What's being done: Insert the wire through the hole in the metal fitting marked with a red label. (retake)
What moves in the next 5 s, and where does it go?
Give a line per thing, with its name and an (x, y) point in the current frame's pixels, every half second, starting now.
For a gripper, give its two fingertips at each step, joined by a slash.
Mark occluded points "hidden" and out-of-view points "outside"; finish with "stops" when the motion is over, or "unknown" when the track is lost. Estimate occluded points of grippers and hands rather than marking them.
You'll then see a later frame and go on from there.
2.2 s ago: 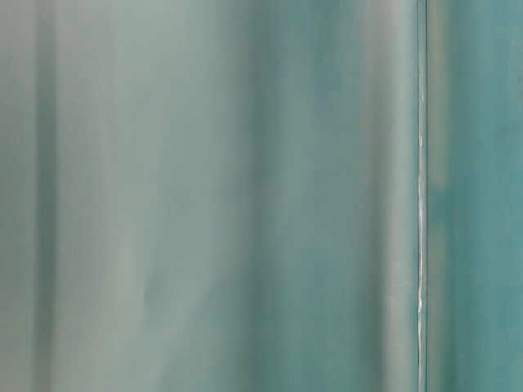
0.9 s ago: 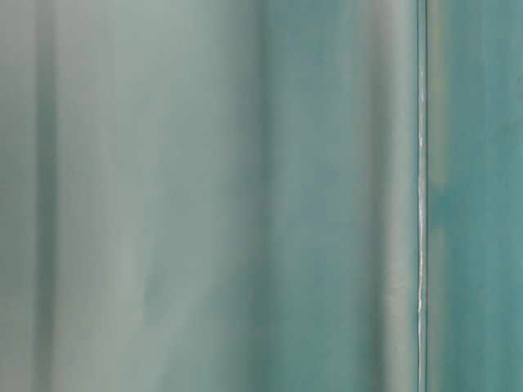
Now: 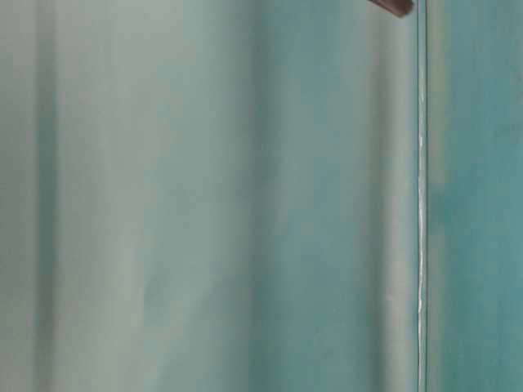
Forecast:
right gripper: (407, 11)/(429, 0) (472, 37)/(498, 12) (502, 44)/(521, 18) outside outside outside outside outside outside (472, 103)/(482, 94) (471, 95)/(481, 86)

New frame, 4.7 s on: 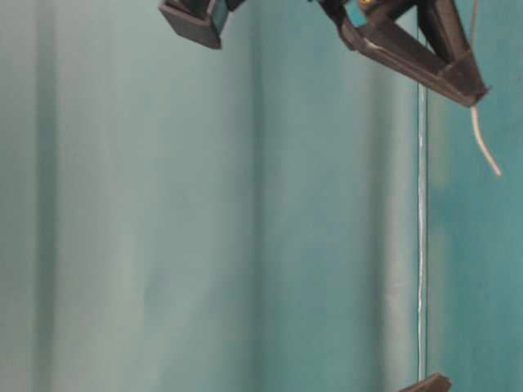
thin white wire: (476, 102) (474, 95) (472, 91) hidden hidden hidden hidden hidden hidden hidden hidden
right gripper: (472, 103)/(482, 94) (470, 91)/(481, 82) (469, 83)/(480, 74) outside outside outside outside outside outside outside outside
left gripper: (439, 376)/(449, 382) (449, 375)/(461, 381) (474, 362)/(488, 367) (513, 319)/(521, 324) outside outside outside outside outside outside outside

